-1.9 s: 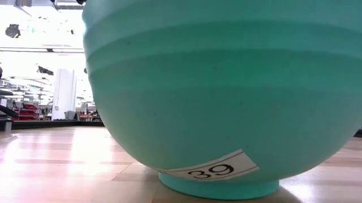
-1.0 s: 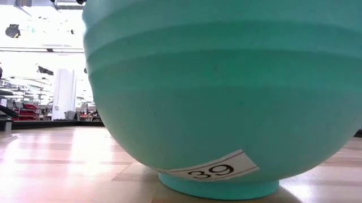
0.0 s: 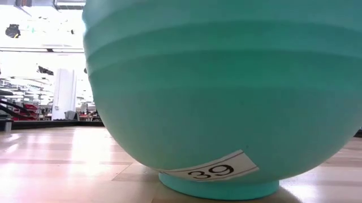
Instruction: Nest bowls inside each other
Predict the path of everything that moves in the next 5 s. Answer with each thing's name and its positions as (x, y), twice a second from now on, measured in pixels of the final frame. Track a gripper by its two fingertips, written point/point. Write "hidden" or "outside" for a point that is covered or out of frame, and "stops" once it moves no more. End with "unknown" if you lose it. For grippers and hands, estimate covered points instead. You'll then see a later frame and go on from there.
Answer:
mint green ribbed bowl: (227, 85) (227, 85) (226, 85) (226, 85) (222, 85) (218, 85) (210, 84) (186, 82) stops
left gripper: outside outside (136, 72)/(164, 58) (130, 76)/(158, 62) (130, 76)/(157, 62) (130, 76)/(156, 62) (130, 76)/(155, 62) (130, 73)/(150, 59) (130, 73)/(150, 59) (144, 76)/(161, 62) (147, 76)/(161, 62)

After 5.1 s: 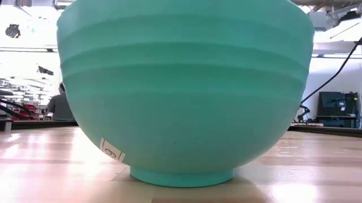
mint green ribbed bowl: (184, 83) (184, 83) (175, 80) (150, 70) (154, 8) (185, 0) (188, 21) (191, 43) (194, 54) (197, 57) (199, 61)
left gripper: (147, 76)/(161, 62) (148, 75)/(160, 63) (146, 70)/(153, 63) (133, 59)/(139, 54) (141, 7)/(147, 2) outside outside (173, 47)/(177, 43) (174, 48)/(179, 43) (175, 50)/(181, 44) (176, 51)/(183, 44)

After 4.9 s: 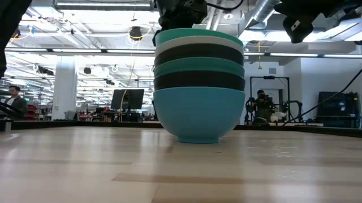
left gripper: (176, 51)/(183, 44) outside outside outside outside (109, 34)/(110, 28) (109, 44)/(110, 37) (109, 53)/(109, 46) (109, 62)/(108, 55) (106, 72)/(106, 65) (99, 88)/(99, 82)
right gripper: (274, 8)/(280, 1) outside outside outside (312, 0)/(318, 0) (313, 0)/(319, 0) (310, 1)/(315, 0) (306, 11)/(312, 6) (301, 22)/(308, 13) (297, 28)/(304, 19) (297, 29)/(304, 20)

